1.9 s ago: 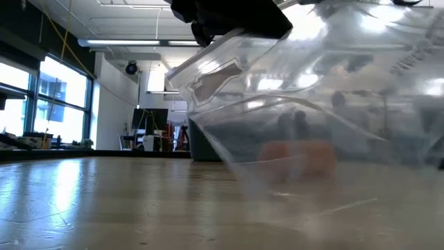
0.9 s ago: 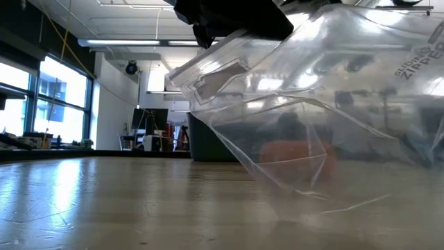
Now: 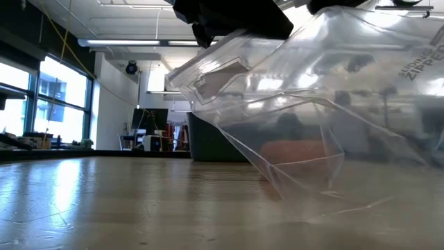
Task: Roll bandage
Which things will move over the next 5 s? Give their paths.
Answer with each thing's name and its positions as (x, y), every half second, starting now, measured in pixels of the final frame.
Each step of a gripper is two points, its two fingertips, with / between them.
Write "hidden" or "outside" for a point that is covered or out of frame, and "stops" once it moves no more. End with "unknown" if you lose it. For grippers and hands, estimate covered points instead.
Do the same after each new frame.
clear zipper bag: (332, 108) (257, 62) (255, 82) (272, 83) (270, 85) (276, 89) (285, 90) (285, 90) (295, 97) (305, 105) (308, 107)
robot's left gripper: (290, 35)/(290, 35) outside outside outside (306, 3)/outside (244, 31)/(245, 29) (204, 43)/(205, 39) outside (268, 19)/(270, 0) (265, 64)/(269, 48) (228, 62)/(226, 45)
robot's right gripper: (311, 10)/(309, 11) (328, 4)/(328, 4) (326, 5)/(326, 5) (326, 5)/(326, 5) (342, 10)/(342, 10) (359, 25)/(359, 25) (363, 27)/(363, 27) stops

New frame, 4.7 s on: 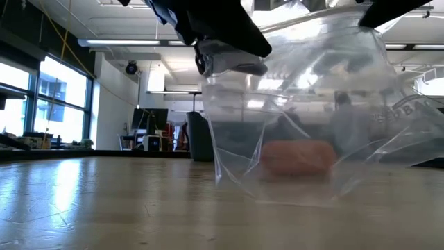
clear zipper bag: (309, 108) (308, 107) (307, 106) (307, 106) (323, 107) (318, 107) (309, 106) (305, 103) (285, 89) (262, 74) (237, 90)
robot's left gripper: (264, 72)/(267, 56) (227, 39)/(226, 23) (267, 43)/(272, 29) (286, 18)/outside (292, 57)/(301, 35) (301, 28)/(309, 1) (295, 32)/(303, 2) (293, 33)/(300, 3) (265, 24)/outside outside outside
robot's right gripper: (363, 28)/(363, 28) (364, 29)/(364, 29) (364, 30)/(364, 30) (364, 30)/(364, 30) (364, 32)/(364, 32) (364, 32)/(364, 32) (364, 31)/(364, 31) (363, 28)/(363, 28) (360, 18)/(360, 18) (328, 5)/(328, 5) (306, 54)/(306, 54)

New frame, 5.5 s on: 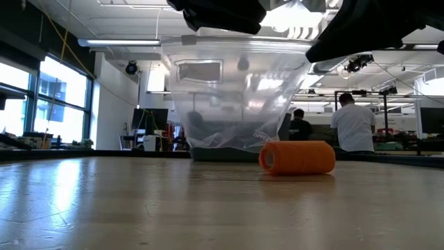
clear zipper bag: (234, 90) (234, 90) (234, 90) (234, 90) (234, 90) (246, 106) (248, 106) (229, 103) (220, 95) (216, 83) (216, 79)
robot's left gripper: (259, 29)/(264, 20) (252, 41)/(257, 33) (249, 43)/(253, 37) (250, 37)/(252, 30) (247, 41)/(250, 34) (238, 78)/(239, 76) (224, 82)/(224, 82) (193, 81)/(193, 81) (222, 60)/(222, 60) (222, 54)/(222, 54) (222, 59)/(222, 59)
robot's right gripper: (307, 57)/(307, 57) (308, 58)/(308, 58) (308, 58)/(308, 58) (308, 59)/(308, 59) (308, 59)/(308, 59) (307, 56)/(307, 56) (298, 62)/(297, 61) (332, 19)/(326, 25) outside (276, 110)/(256, 98) (255, 35)/(235, 28)

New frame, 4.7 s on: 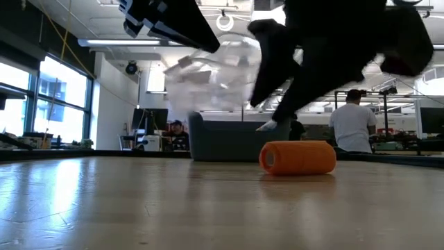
clear zipper bag: (215, 78) (217, 80) (220, 81) (222, 83) (207, 106) (196, 116) (195, 120) (193, 119) (192, 119) (193, 118) (195, 117)
orange bandage roll: (298, 158) (298, 158) (298, 158) (298, 158) (298, 158) (291, 158) (280, 158) (276, 157) (272, 157) (265, 104) (255, 40)
robot's left gripper: (218, 47)/(218, 47) (223, 65)/(223, 65) (216, 43)/(216, 43) (207, 51)/(207, 51) (184, 76)/(184, 76) (186, 91)/(186, 91) (187, 98)/(187, 98) (183, 96)/(183, 96) (181, 95)/(181, 95) (181, 94)/(181, 94) (186, 95)/(186, 95)
robot's right gripper: (278, 119)/(258, 107) (240, 28)/(227, 18) (275, 100)/(255, 93) (297, 110)/(272, 104) (367, 103)/(341, 105) (333, 163)/(324, 162) (319, 179)/(305, 176) (308, 160)/(290, 161) (286, 150)/(277, 153) (297, 94)/(294, 97) (270, 32)/(269, 34)

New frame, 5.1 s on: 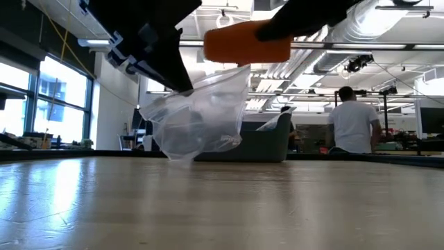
clear zipper bag: (200, 115) (204, 109) (203, 103) (197, 95) (216, 104) (225, 107) (208, 92) (228, 91) (242, 98) (238, 100) (238, 105)
orange bandage roll: (248, 42) (252, 61) (253, 72) (249, 75) (247, 80) (241, 75) (216, 84) (220, 108) (227, 123) (223, 127) (222, 128)
robot's left gripper: (191, 92)/(191, 92) (207, 81)/(207, 81) (212, 78)/(212, 78) (231, 59)/(231, 59) (235, 59)/(235, 59) (212, 68)/(213, 68) (220, 45)/(220, 45) (216, 46)/(216, 46) (217, 51)/(217, 51) stops
robot's right gripper: (262, 35)/(262, 37) (265, 76)/(265, 76) (269, 75)/(270, 75) (257, 66)/(258, 66) (245, 67)/(251, 71) outside/(259, 15) (237, 51)/(236, 55) (259, 8)/(256, 12) (271, 11)/(261, 15) (273, 28)/(263, 21) (257, 46)/(252, 47)

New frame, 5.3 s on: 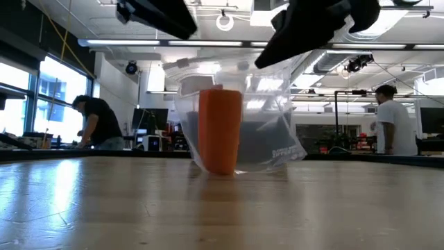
clear zipper bag: (236, 111) (243, 108) (321, 106) (341, 110) (343, 111) (337, 111) (330, 110) (331, 104) (335, 97) (338, 90) (318, 118)
orange bandage roll: (220, 131) (228, 128) (322, 136) (357, 146) (357, 147) (353, 147) (347, 149) (346, 148) (343, 148) (352, 138) (330, 154)
robot's left gripper: (194, 37)/(199, 32) (151, 13)/(155, 11) outside (263, 9)/outside (264, 47)/(272, 42) (263, 50)/(263, 50) (260, 49)/(260, 49) (267, 34)/(267, 34) (267, 31)/(267, 31) (264, 34)/(264, 34) (246, 61)/(246, 61)
robot's right gripper: (259, 63)/(259, 63) (273, 67)/(273, 67) (337, 47)/(337, 48) (360, 51)/(360, 51) (358, 53)/(358, 53) (355, 54)/(355, 54) (343, 27)/(334, 37) outside (254, 32)/(246, 38) (268, 27)/(266, 28) outside

